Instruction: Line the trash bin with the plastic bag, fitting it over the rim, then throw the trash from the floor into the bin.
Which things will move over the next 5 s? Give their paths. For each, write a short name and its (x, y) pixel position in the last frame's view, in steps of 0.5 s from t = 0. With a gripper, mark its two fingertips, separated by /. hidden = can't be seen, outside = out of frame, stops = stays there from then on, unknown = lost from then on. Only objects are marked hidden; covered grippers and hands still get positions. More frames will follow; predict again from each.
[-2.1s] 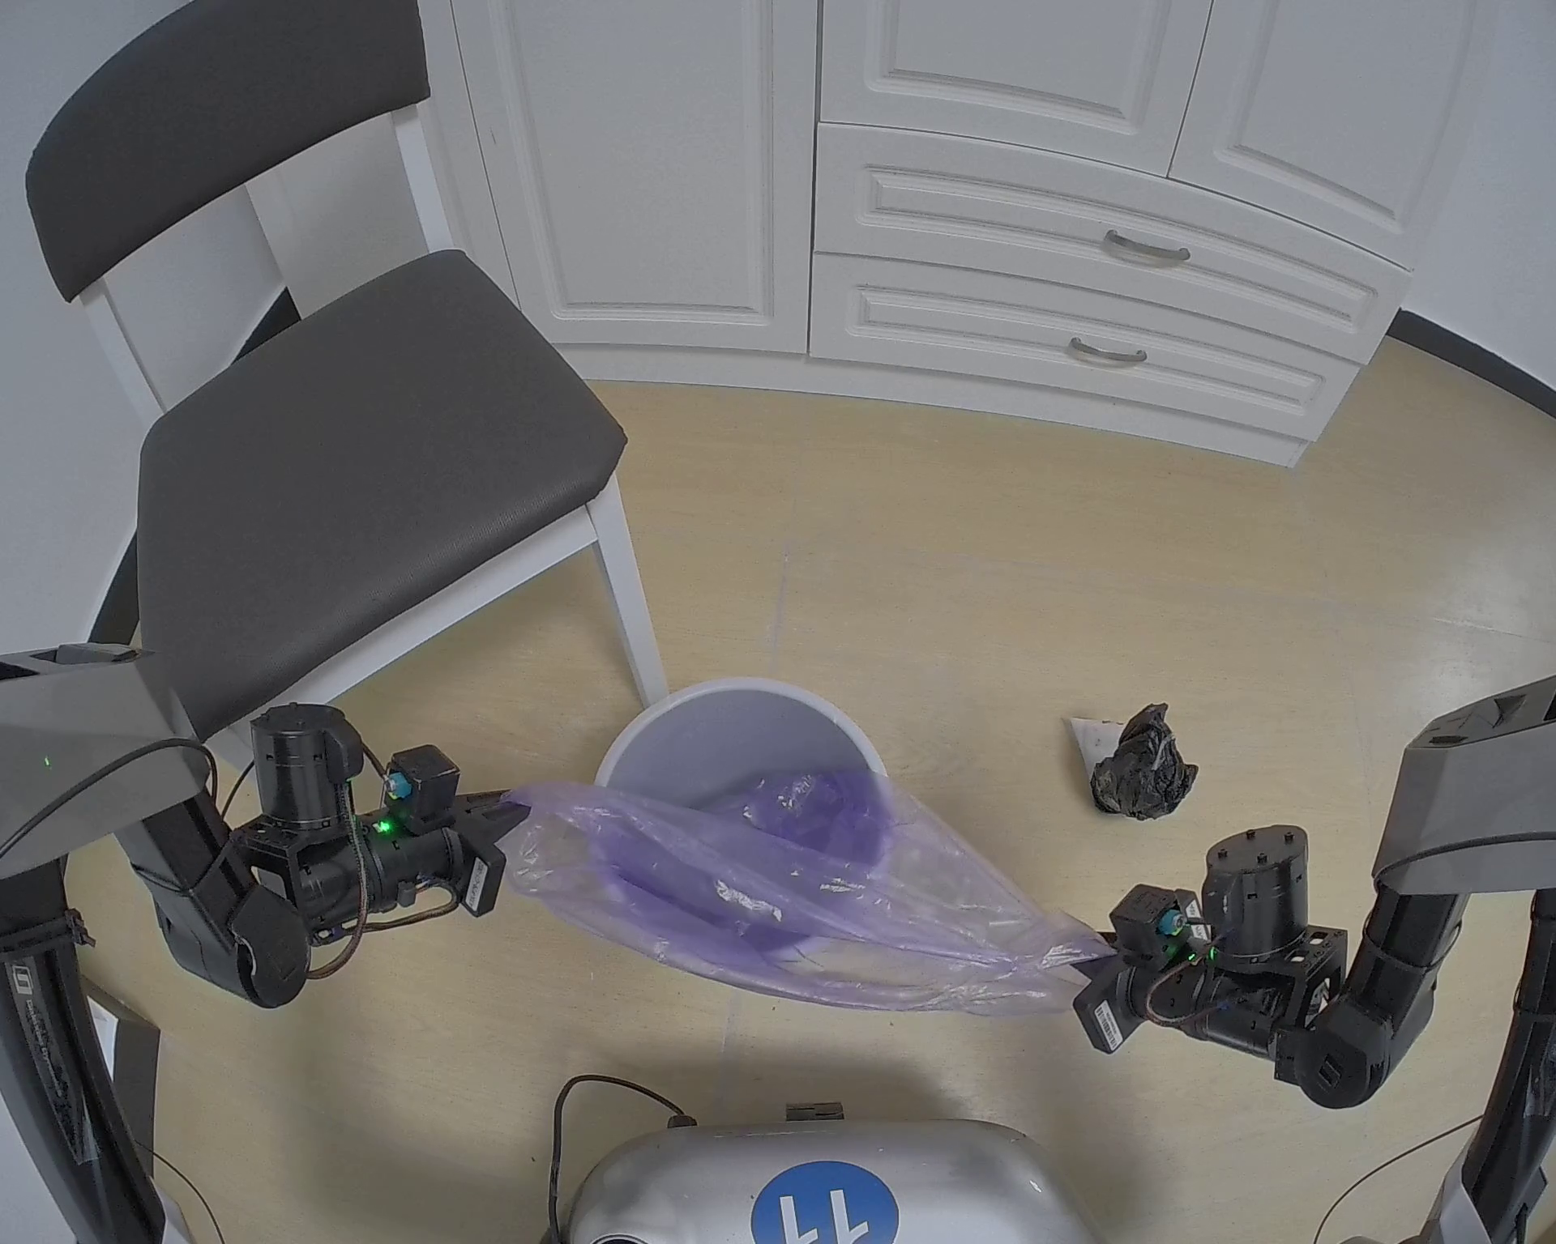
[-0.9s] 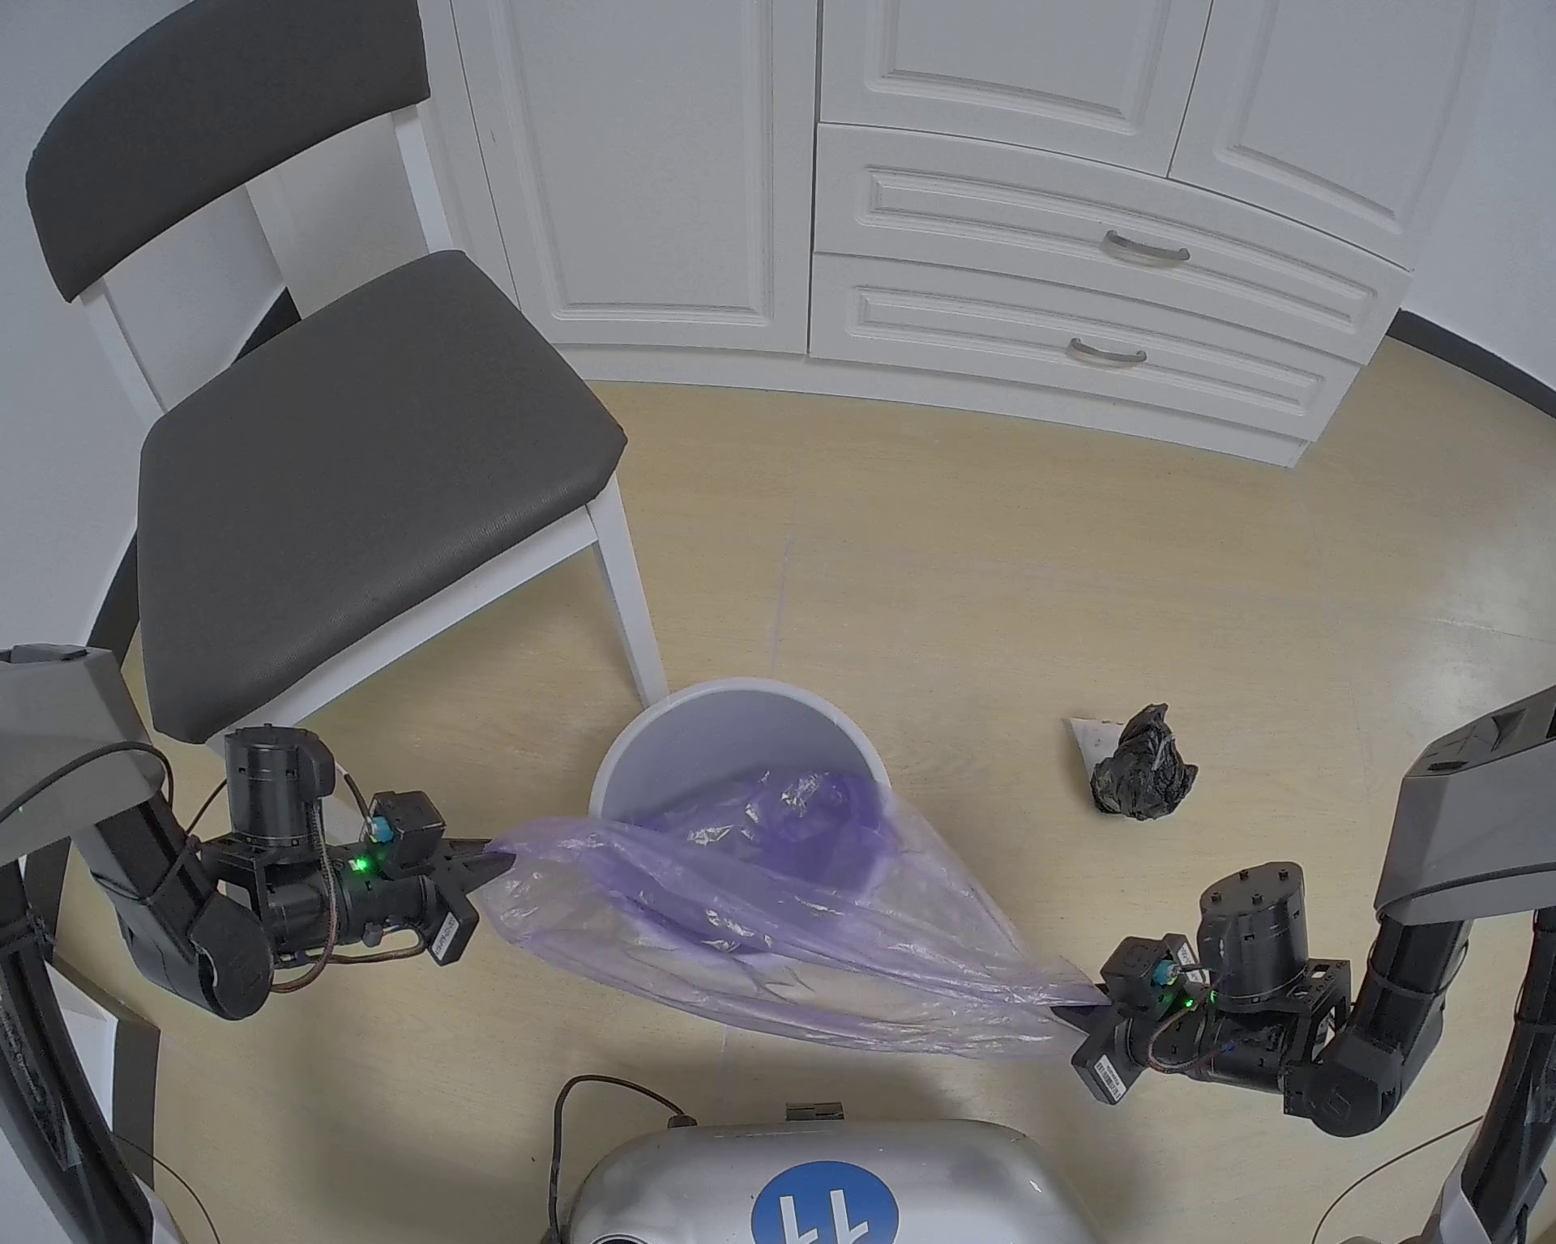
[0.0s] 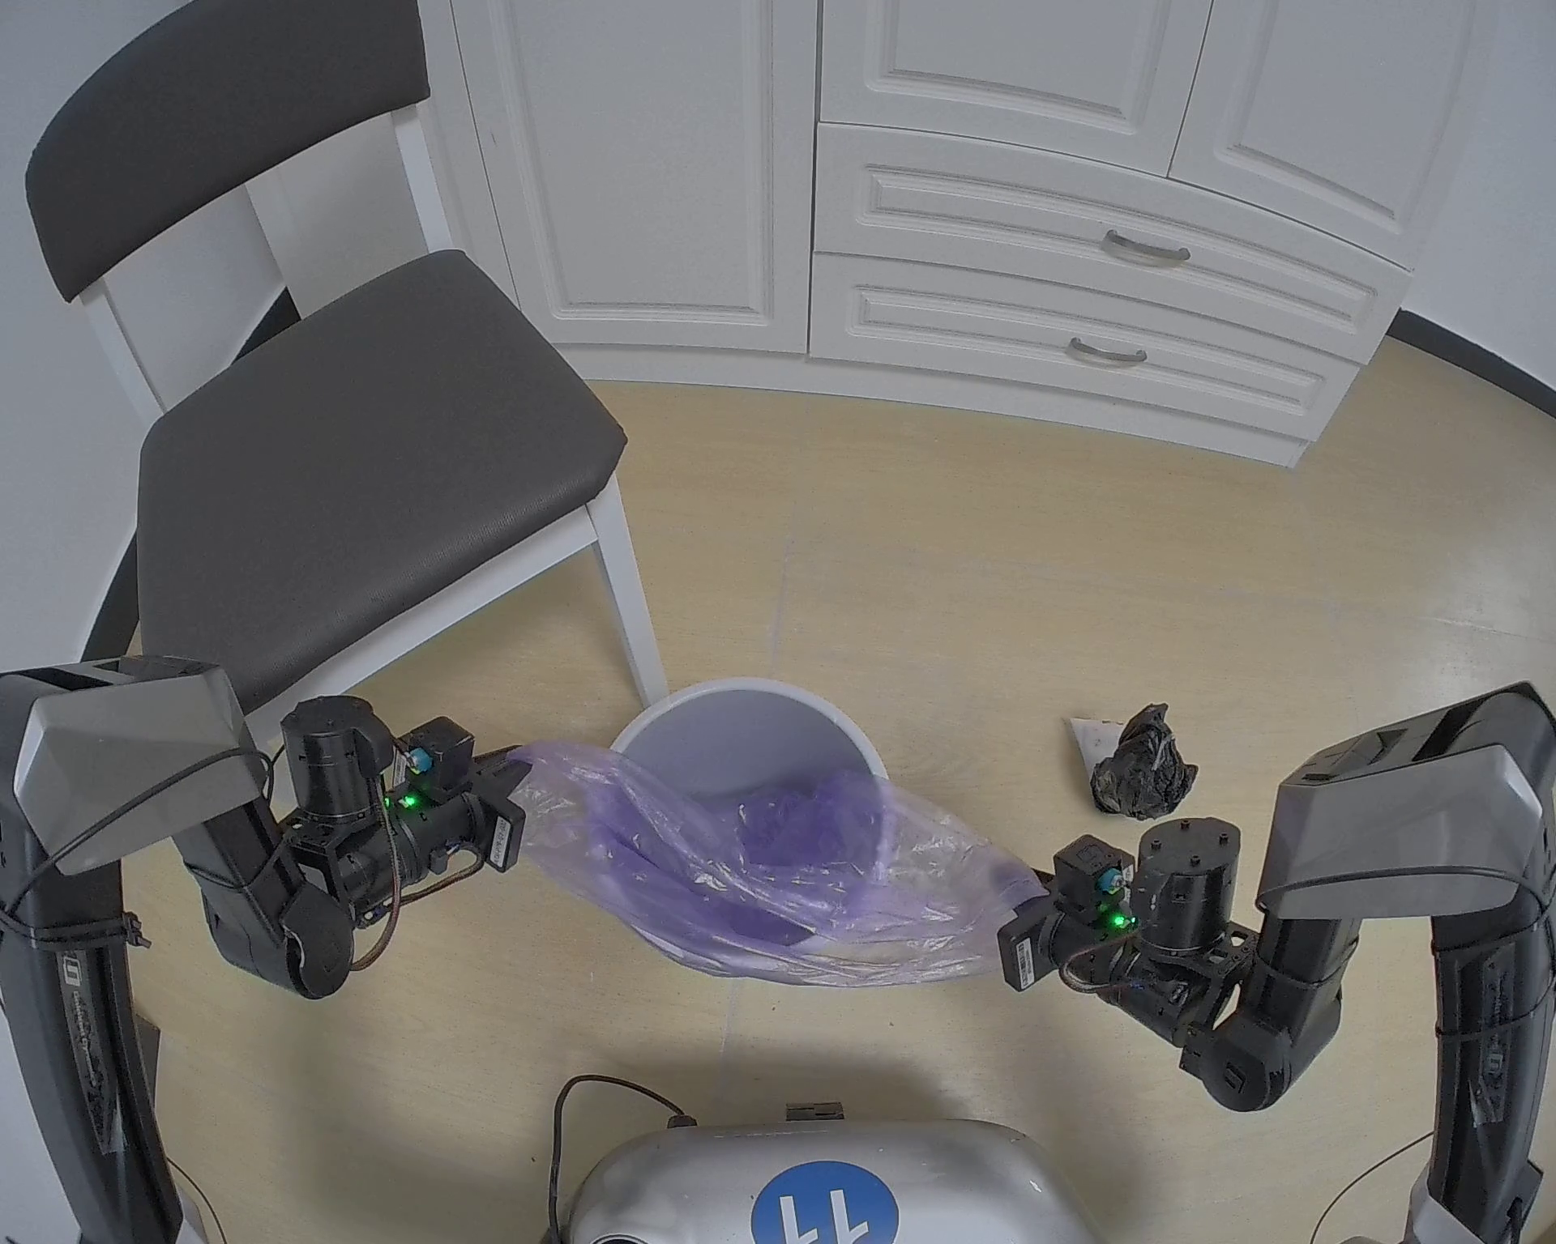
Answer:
robot's left gripper: (521, 754)/(527, 758) (528, 788)/(533, 792) (511, 809)/(515, 813) (510, 795)/(515, 799) (509, 791)/(514, 796) (509, 787)/(514, 791) (509, 761)/(514, 765) (479, 733)/(561, 795) (471, 757)/(563, 853) (447, 693)/(554, 803) (406, 638)/(526, 753)
robot's right gripper: (998, 876)/(1004, 873) (1003, 907)/(1008, 904) (1037, 940)/(1042, 936) (989, 969)/(1036, 931) (989, 1019)/(1037, 928) (1049, 929)/(1098, 858) (945, 818)/(1057, 764) (822, 730)/(958, 657) (782, 891)/(904, 799) (770, 899)/(883, 820) (782, 883)/(847, 840)

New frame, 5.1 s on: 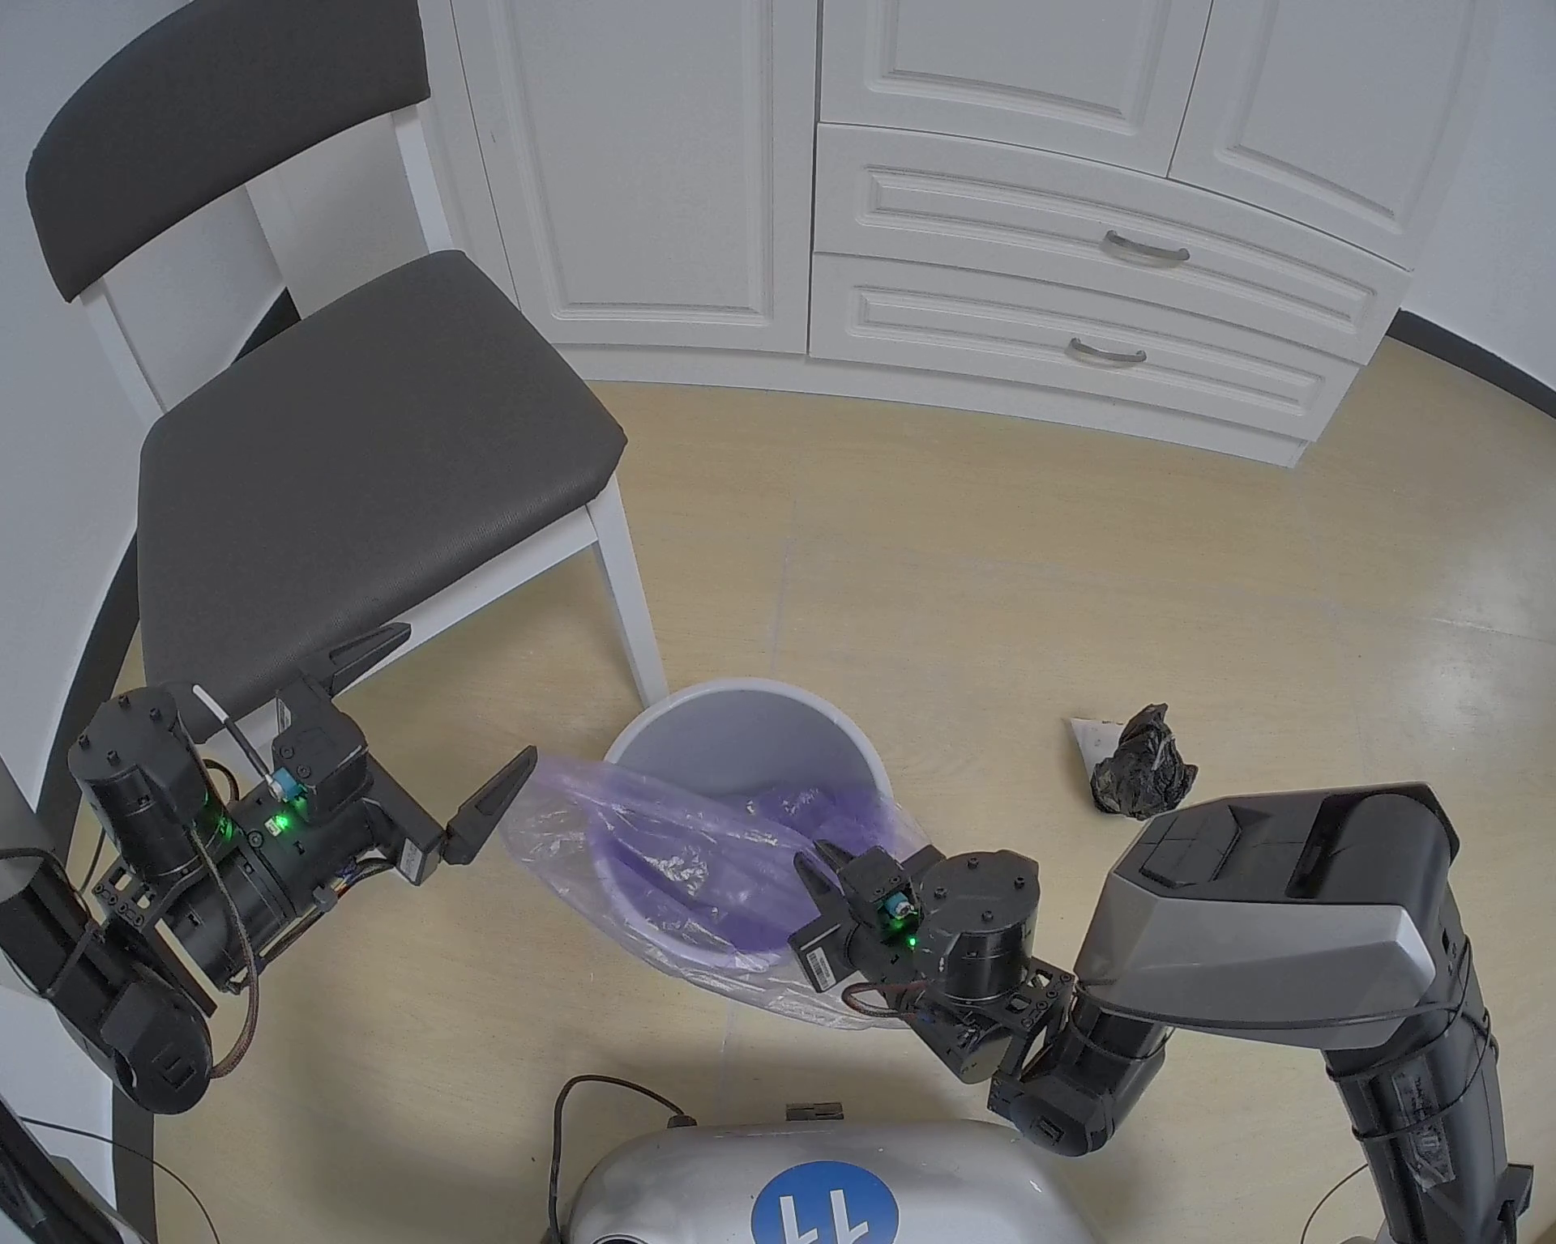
purple plastic bag: (751, 892) (753, 857) (756, 822) (758, 787) (751, 780) (753, 782) (757, 782) (759, 781) (755, 777) (746, 771) (742, 770)
robot's left gripper: (404, 635)/(525, 751) (403, 634)/(525, 750) (402, 633)/(524, 749) (401, 633)/(523, 750) (403, 635)/(525, 752) (452, 679)/(570, 797) (541, 669)/(673, 721) (504, 742)/(622, 788) (466, 712)/(576, 743) (438, 679)/(546, 695) (460, 688)/(570, 704)
robot's right gripper: (804, 858)/(819, 849) (798, 667)/(804, 666) (834, 544)/(840, 544) (815, 566)/(823, 567) (743, 601)/(864, 606) (805, 730)/(931, 696) (896, 738)/(1023, 696) (913, 762)/(1029, 727) (928, 754)/(1038, 725) (916, 710)/(1025, 695) (906, 692)/(1013, 685)

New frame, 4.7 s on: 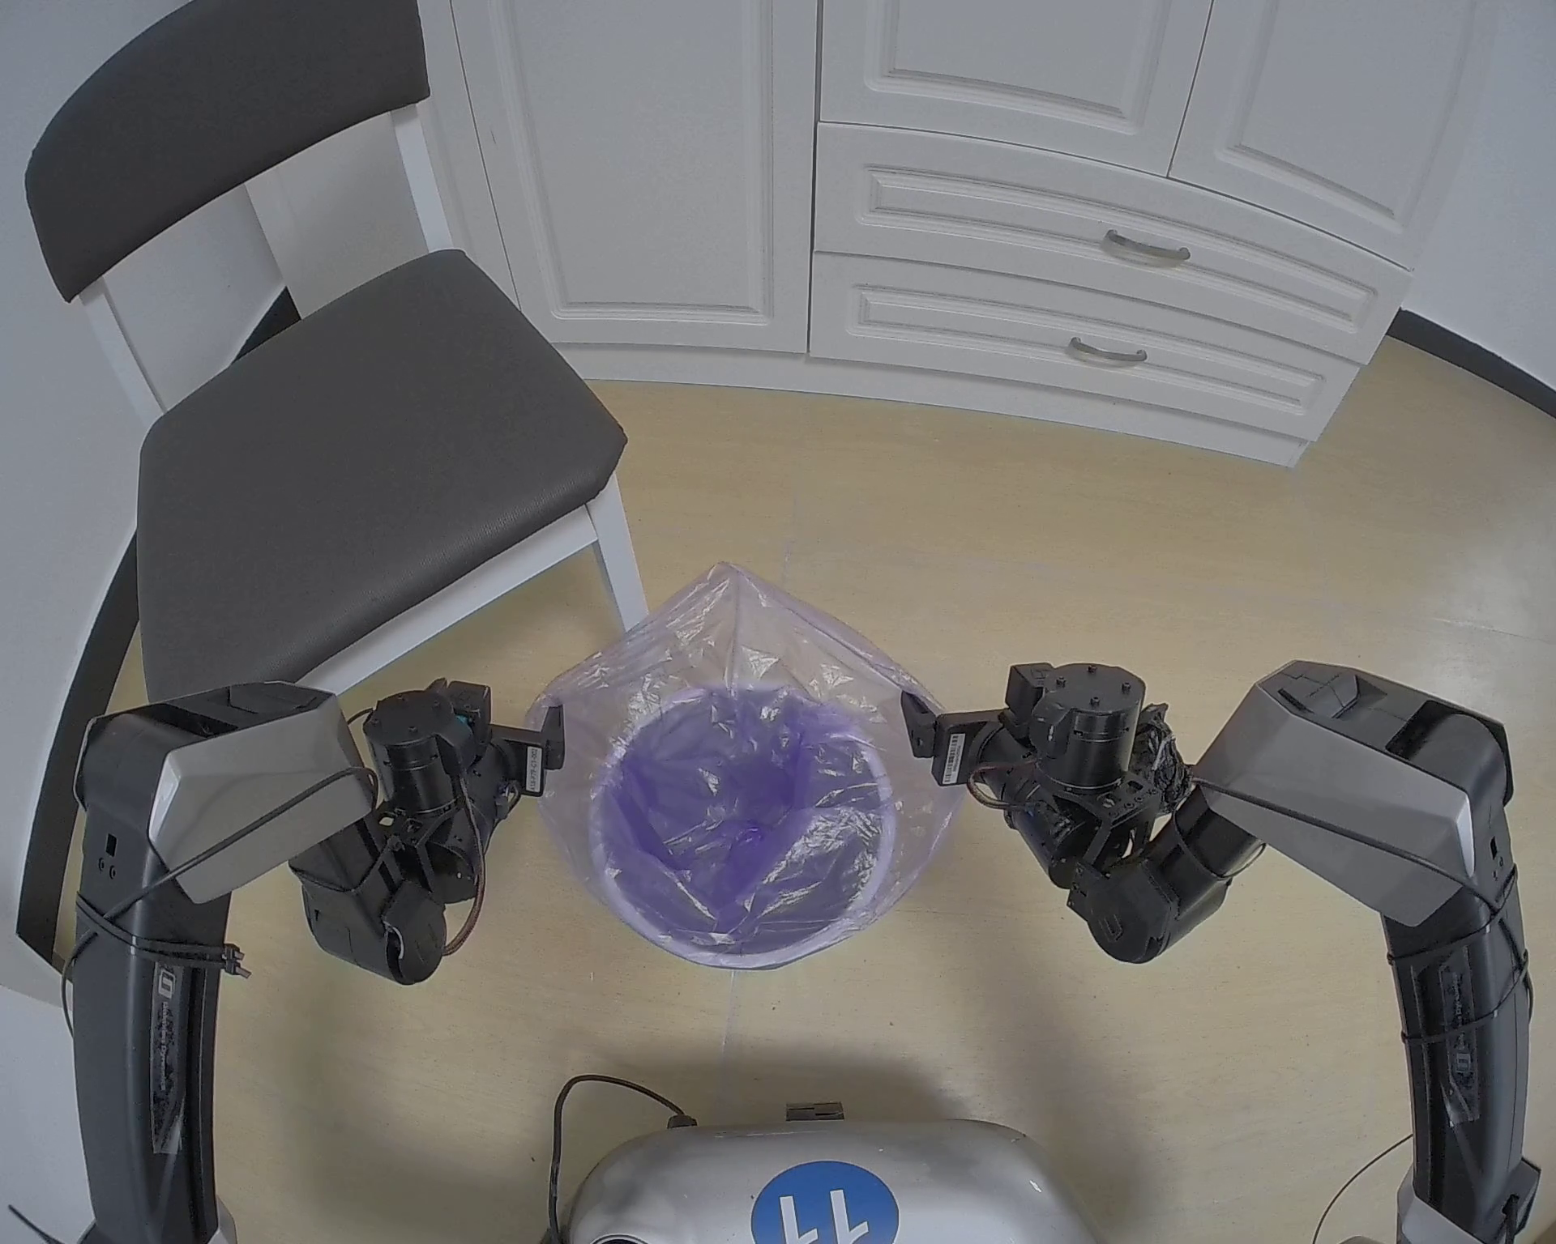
purple plastic bag: (742, 770) (742, 770) (749, 792) (751, 803) (754, 815) (756, 826) (758, 836) stops
robot's left gripper: (443, 688)/(551, 705) (463, 678)/(572, 691) (468, 698)/(568, 699) (464, 741)/(562, 746) (452, 737)/(555, 752) (460, 777)/(563, 810) (483, 816)/(582, 850) (474, 840)/(570, 869) (466, 838)/(561, 869) (445, 788)/(547, 823) (407, 726)/(514, 763)
robot's right gripper: (912, 696)/(1020, 686) (905, 696)/(1011, 688) (913, 698)/(1015, 694) (926, 750)/(1023, 742) (938, 730)/(1040, 718) (934, 815)/(1034, 781) (913, 867)/(1008, 830) (925, 885)/(1017, 852) (928, 884)/(1023, 847) (883, 822)/(997, 775) (786, 804)/(910, 750)

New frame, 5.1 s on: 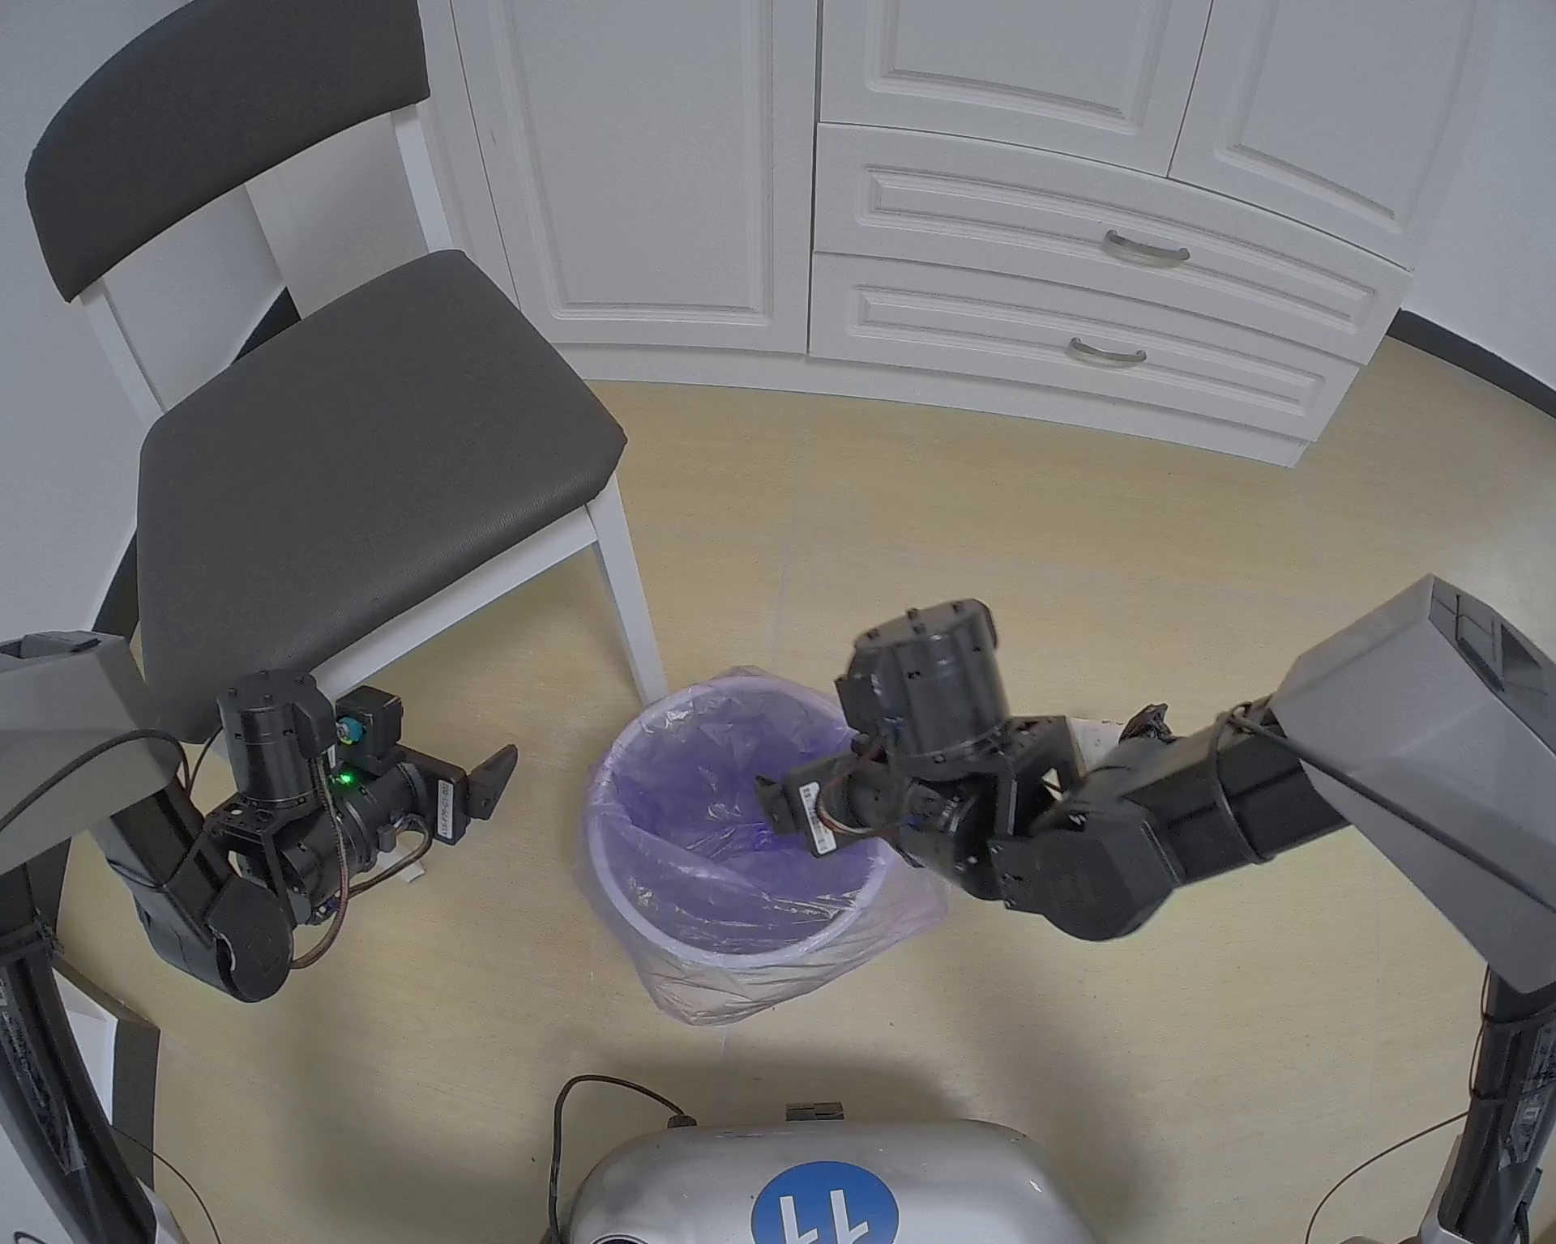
robot's left gripper: (397, 713)/(506, 751) (351, 664)/(462, 703) (340, 654)/(451, 691) (340, 655)/(451, 695) (332, 652)/(442, 690) (330, 649)/(440, 687) stops
robot's right gripper: (766, 781)/(893, 727) (693, 826)/(813, 772) (704, 816)/(817, 770) (684, 869)/(794, 816) (644, 942)/(751, 875) (693, 848)/(806, 794) (760, 889)/(855, 807) (783, 958)/(868, 860) (722, 874)/(819, 785) (720, 853)/(807, 773) (750, 882)/(829, 804)

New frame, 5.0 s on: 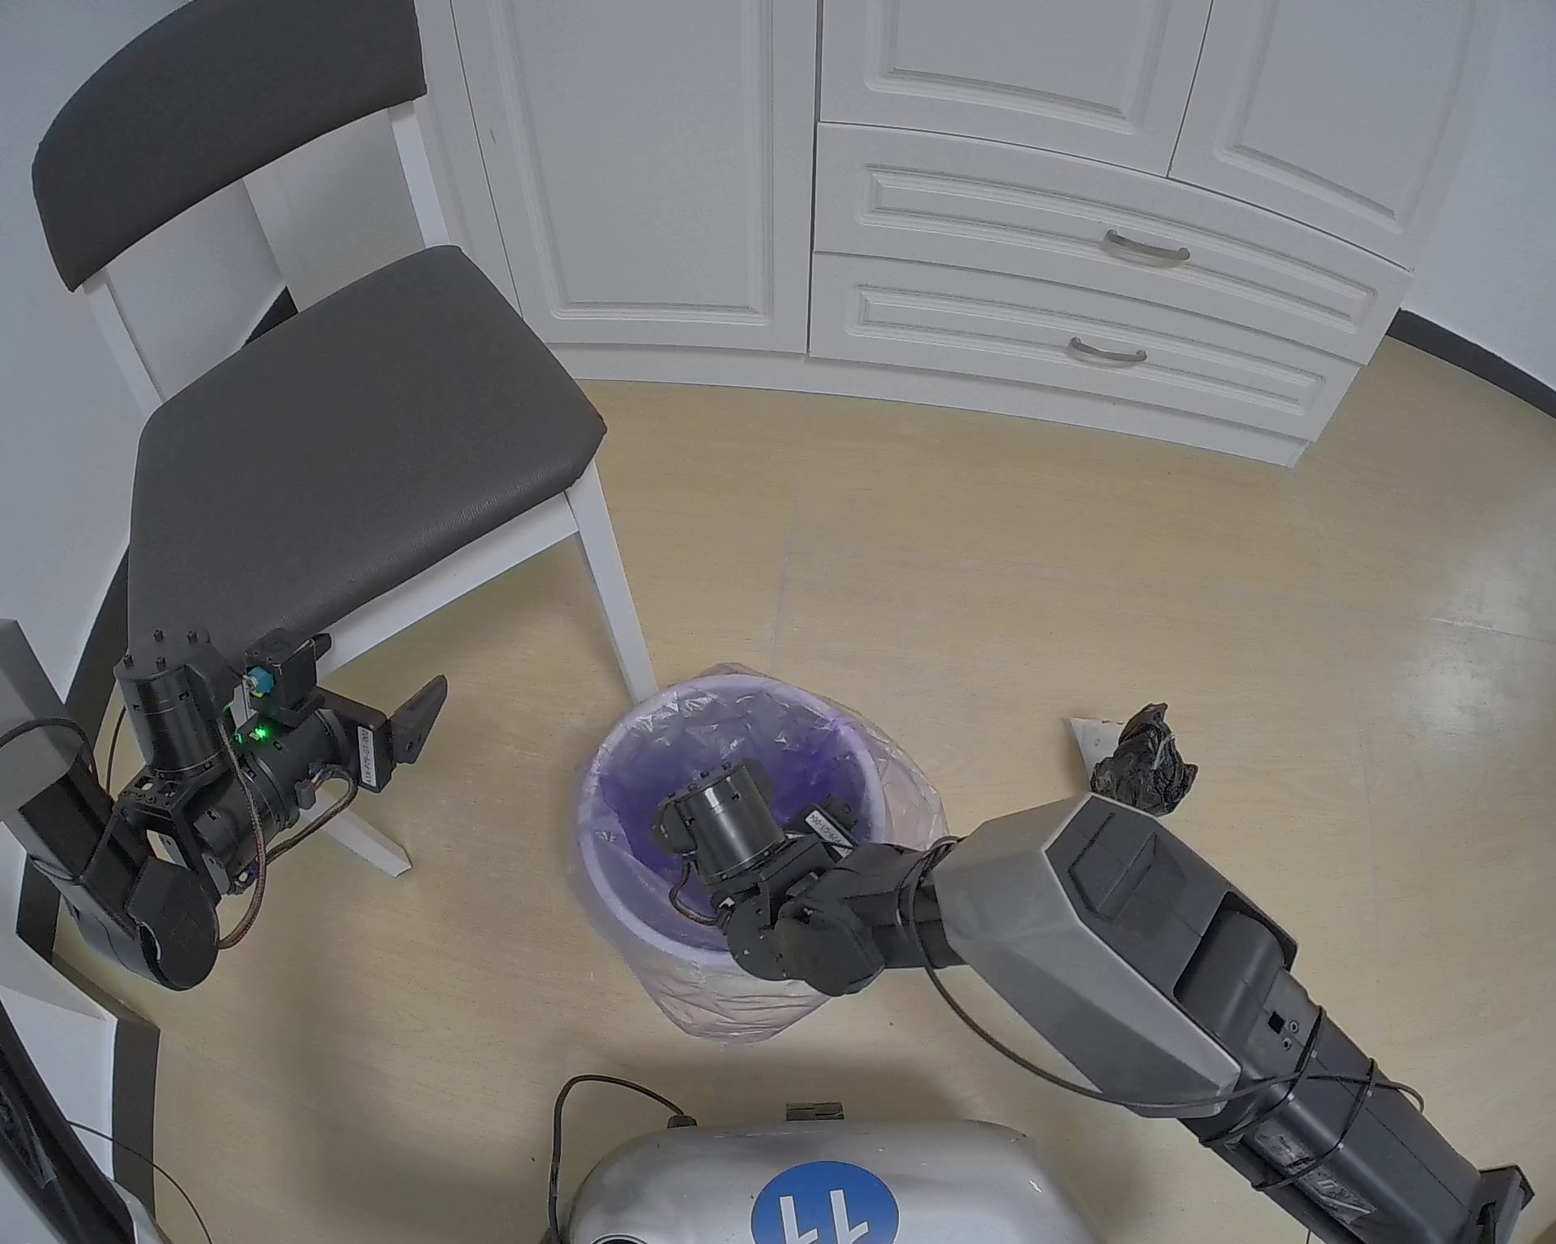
robot's right gripper: (750, 882)/(829, 804) (668, 896)/(748, 813) (666, 885)/(747, 800) (712, 839)/(802, 755) (780, 909)/(861, 804) (748, 890)/(835, 785) (765, 885)/(847, 791) (771, 942)/(846, 841) (746, 976)/(817, 870) (738, 984)/(806, 884) (739, 1001)/(813, 908)

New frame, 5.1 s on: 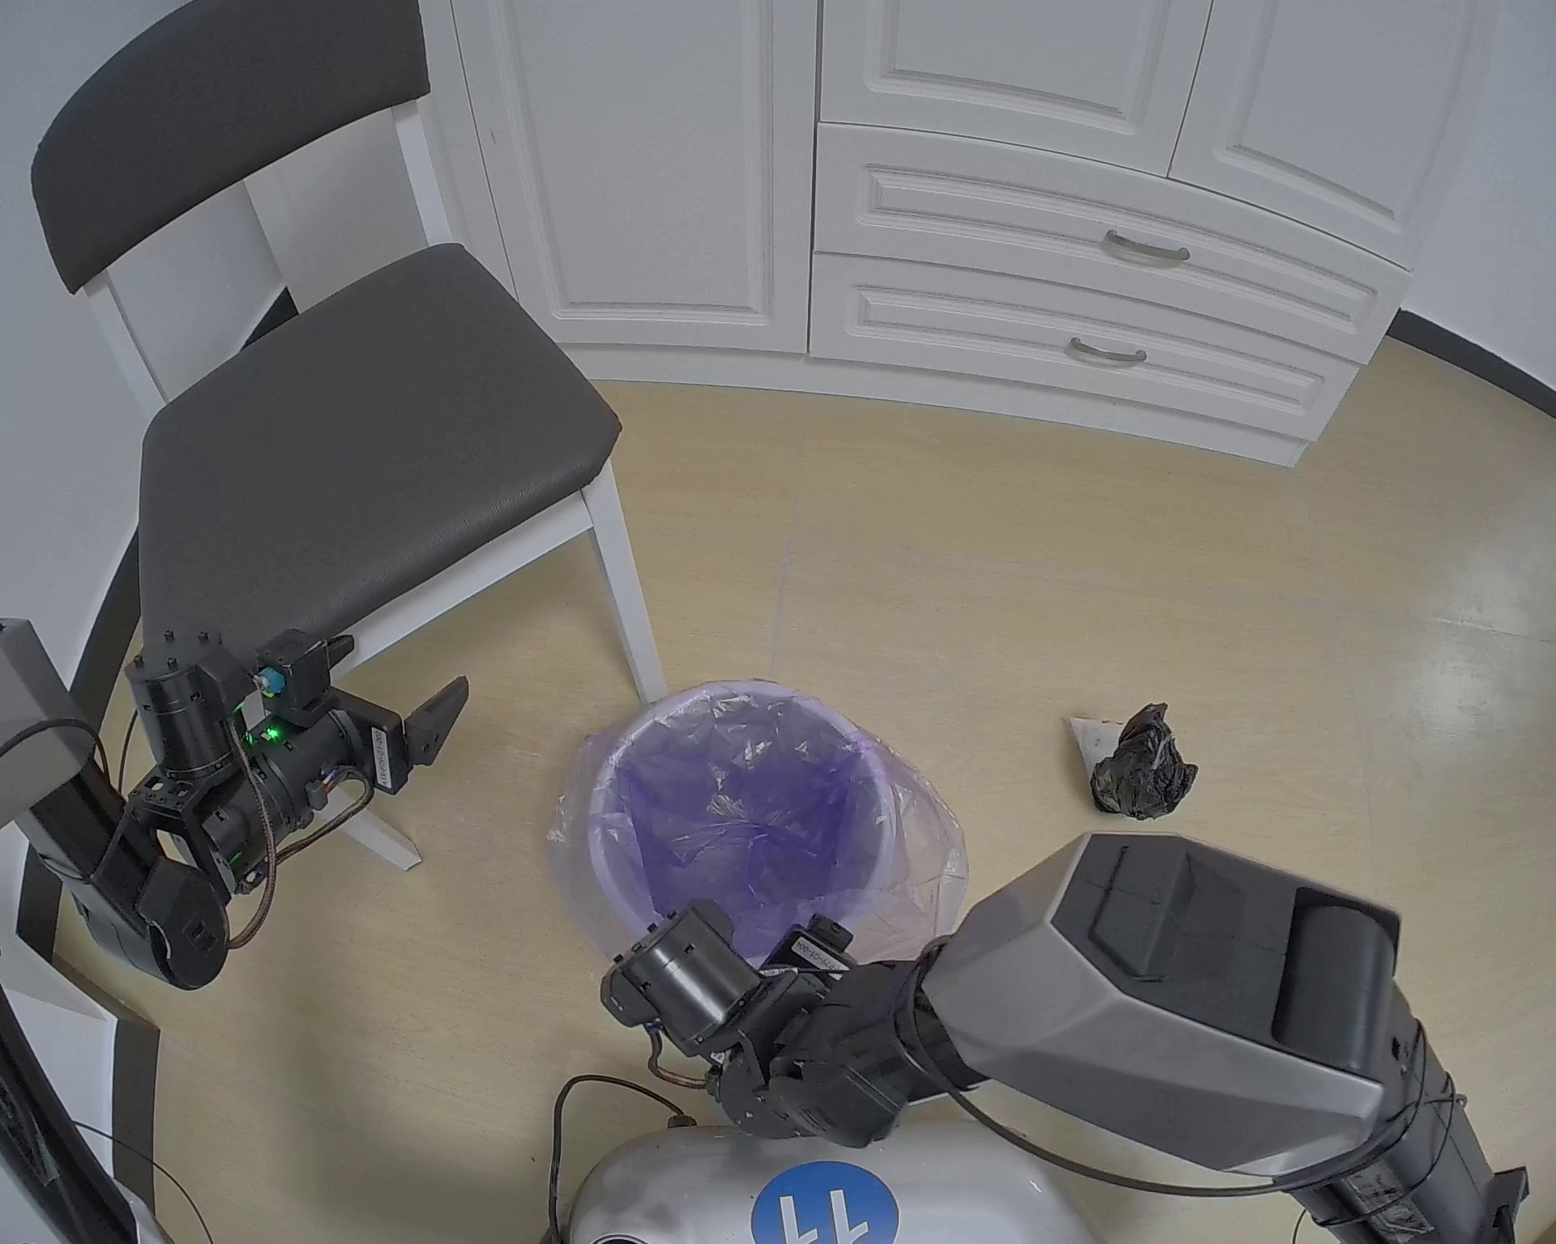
robot's left gripper: (348, 643)/(457, 682) (410, 699)/(518, 743) (456, 785)/(556, 830) (506, 822)/(596, 861) (501, 786)/(585, 820) (474, 847)/(563, 888) (405, 897)/(509, 949) (344, 798)/(463, 853) (282, 776)/(406, 821) (270, 722)/(402, 772) (250, 682)/(383, 726)
robot's right gripper: (743, 1018)/(817, 922) (736, 1026)/(835, 920) (848, 862)/(985, 795) (1006, 754)/(1130, 717) (1069, 721)/(1178, 698) (1085, 729)/(1191, 707) (1161, 770)/(1269, 725) (1265, 781)/(1365, 738) (1298, 698)/(1397, 681) (1224, 722)/(1319, 723) (1139, 739)/(1221, 762)

